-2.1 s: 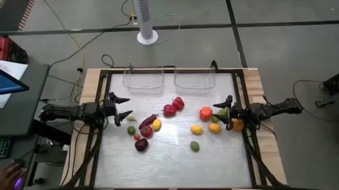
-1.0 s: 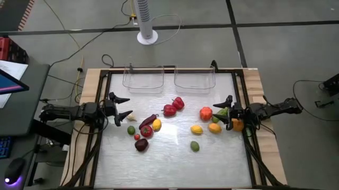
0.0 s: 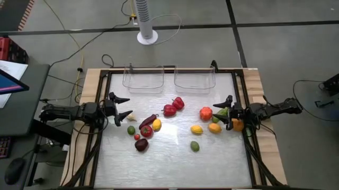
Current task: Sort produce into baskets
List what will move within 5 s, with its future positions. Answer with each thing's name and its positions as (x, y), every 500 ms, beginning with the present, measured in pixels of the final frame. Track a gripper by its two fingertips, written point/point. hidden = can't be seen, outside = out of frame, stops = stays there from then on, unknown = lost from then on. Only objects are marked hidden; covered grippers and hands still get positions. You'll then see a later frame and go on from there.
robot's left gripper: (130, 100)/(133, 111) (129, 98)/(132, 108) (128, 96)/(131, 105) (130, 108)/(127, 120) (141, 115)/(140, 126) (132, 115)/(133, 126) (132, 114)/(133, 122) (132, 112)/(129, 121) (130, 112)/(127, 119) (134, 110)/(133, 114) (139, 76)/(140, 80)
robot's right gripper: (213, 115)/(213, 106) (213, 115)/(213, 106) (213, 115)/(213, 106) (213, 115)/(213, 105) (216, 110)/(216, 101) (210, 100)/(213, 91) (201, 95)/(202, 86) (199, 102)/(200, 91) stops

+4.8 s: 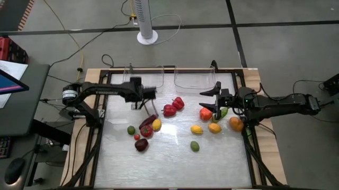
long purple pepper: (148, 121) (148, 121) (148, 121) (148, 121) (148, 121) (148, 120) hidden hidden hidden (144, 79) (144, 80)
robot's left gripper: (138, 88)/(138, 92) (136, 72)/(140, 79) (150, 101)/(152, 110) (153, 112)/(155, 121) (150, 116)/(153, 124) (148, 114)/(150, 123) (152, 110)/(152, 112) (150, 79)/(152, 83) (145, 73)/(147, 77) (147, 90)/(150, 99) (158, 115)/(159, 126)

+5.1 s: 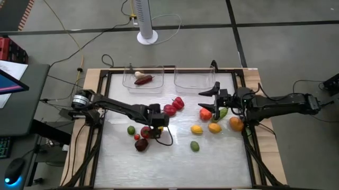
yellow lemon: (159, 125) hidden hidden hidden (175, 78) (185, 81) (190, 87) stops
robot's left gripper: (161, 117)/(161, 128) (158, 121)/(157, 131) (160, 117)/(159, 124) (151, 80)/(154, 87) (175, 76)/(178, 82) (180, 73)/(185, 82) (174, 103)/(173, 113) (171, 103)/(171, 114) (167, 105)/(168, 115) (169, 105)/(169, 113) (157, 76)/(160, 84)
robot's right gripper: (198, 104)/(199, 94) (197, 103)/(198, 93) (197, 103)/(198, 93) (197, 103)/(198, 93) (198, 98)/(200, 88) (201, 98)/(203, 88) (205, 101)/(206, 90) stops

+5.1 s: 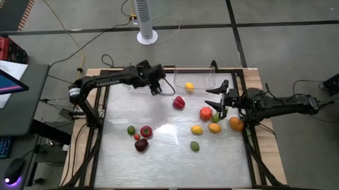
red bell pepper: (179, 103) (179, 103) (179, 103) hidden hidden hidden hidden (132, 82) stops
red tomato: (146, 131) (146, 131) (146, 131) (146, 131) (146, 131) (146, 131) (146, 131) (146, 131) (143, 132) (140, 132) (141, 124)
robot's left gripper: (152, 72)/(156, 80) (159, 73)/(164, 85) (180, 99)/(178, 111) (181, 99)/(178, 111) (174, 100)/(173, 110) (173, 96)/(172, 104) (150, 64)/(154, 72) (154, 84)/(158, 94) (152, 119)/(151, 131) (146, 125)/(147, 136) (145, 126)/(146, 138)

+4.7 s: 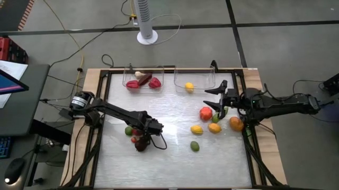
yellow lemon: (189, 87) (189, 87) (189, 87) (189, 87) (189, 87) (189, 87) (189, 87) (193, 87) (198, 85) (203, 80) (206, 78)
dark red apple: (141, 145) hidden hidden hidden hidden (179, 91) (182, 80) (183, 77) (184, 76) stops
red tomato: (137, 130) (143, 119) (149, 115) (143, 117) (140, 120) (144, 119) (139, 117) stops
yellow lemon: (197, 129) (197, 129) (197, 129) (197, 129) (197, 129) (197, 129) (197, 129) (197, 129) (197, 129) (197, 129) (197, 122)
robot's left gripper: (145, 125)/(147, 136) (144, 133)/(145, 145) (142, 136)/(145, 148) (139, 139)/(142, 150) (148, 133)/(150, 142) (175, 96)/(179, 104) (179, 73)/(184, 79) (184, 72)/(190, 81) (184, 80)/(187, 92) (165, 99)/(167, 110) (159, 92)/(162, 105)
robot's right gripper: (204, 101)/(205, 91) (203, 101)/(205, 91) (204, 100)/(206, 89) (204, 100)/(206, 89) (204, 99)/(206, 89) (204, 98)/(206, 88) (204, 94)/(207, 84) (204, 97)/(206, 87) (201, 109)/(203, 99) (196, 132)/(198, 122) (194, 133)/(197, 121)

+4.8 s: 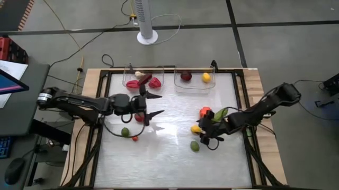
yellow lemon: (197, 129) (197, 112) (198, 95) (199, 78) (196, 82) (197, 80) stops
yellow-orange mango: hidden hidden hidden (215, 128) (215, 128) (215, 128) hidden hidden (199, 104) (200, 98) (202, 92)
robot's left gripper: (162, 96)/(164, 109) (159, 87)/(162, 99) (154, 77)/(157, 89) (153, 76)/(157, 87) (151, 78)/(154, 89) (149, 74)/(152, 86) (148, 73)/(152, 85) (149, 75)/(153, 87) (142, 79)/(144, 92) (142, 77)/(145, 90) (142, 77)/(145, 89)
robot's right gripper: (194, 133)/(197, 122) (194, 132)/(197, 123) (188, 110)/(191, 103) (195, 81)/(200, 75) (195, 89)/(202, 81) (206, 118)/(212, 108) (213, 132)/(218, 122) (213, 130)/(218, 123) (197, 109)/(202, 102) (197, 82)/(203, 75) (203, 91)/(210, 80)

